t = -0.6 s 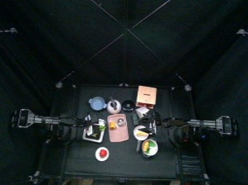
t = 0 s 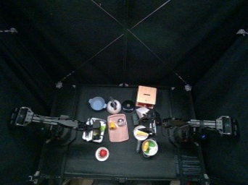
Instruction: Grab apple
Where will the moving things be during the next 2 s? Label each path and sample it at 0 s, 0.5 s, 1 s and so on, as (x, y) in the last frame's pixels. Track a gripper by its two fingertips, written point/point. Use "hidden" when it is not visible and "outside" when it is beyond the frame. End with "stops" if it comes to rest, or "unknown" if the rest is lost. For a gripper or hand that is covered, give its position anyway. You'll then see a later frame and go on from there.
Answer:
left gripper: (100, 137)/(102, 127) (102, 149)/(106, 139) (102, 156)/(105, 146) (102, 157)/(105, 148) (102, 157)/(105, 148)

